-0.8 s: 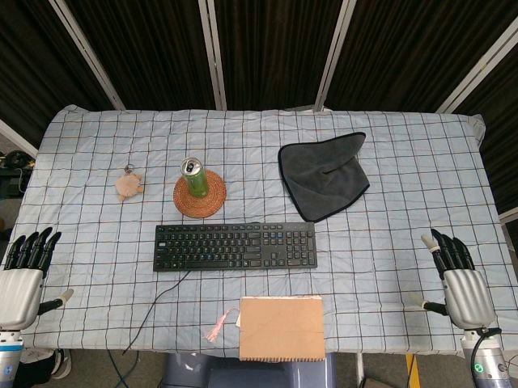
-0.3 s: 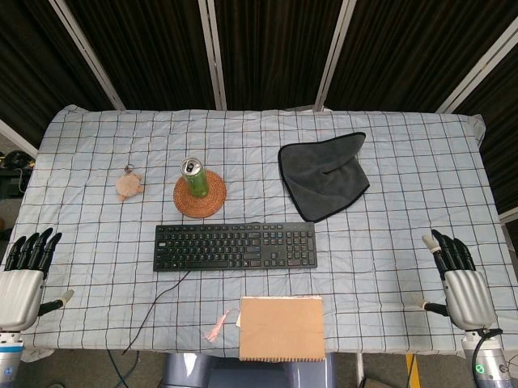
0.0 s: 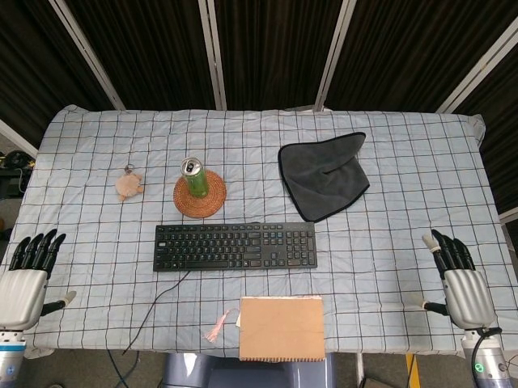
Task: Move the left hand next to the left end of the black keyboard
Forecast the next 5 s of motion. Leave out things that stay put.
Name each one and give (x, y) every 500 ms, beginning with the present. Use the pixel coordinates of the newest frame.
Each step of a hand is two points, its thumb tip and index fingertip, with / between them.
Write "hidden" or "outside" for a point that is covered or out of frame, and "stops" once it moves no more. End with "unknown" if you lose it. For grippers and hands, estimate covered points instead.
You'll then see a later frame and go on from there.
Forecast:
left hand: (74, 293)/(65, 234) (87, 272)/(87, 225) (118, 264)/(125, 228) (148, 262)/(162, 235) (155, 268)/(164, 243) (159, 271)/(169, 245) (161, 272)/(173, 248) (163, 270)/(174, 247) (153, 268)/(160, 231) (121, 275)/(119, 216) (70, 295)/(59, 237)

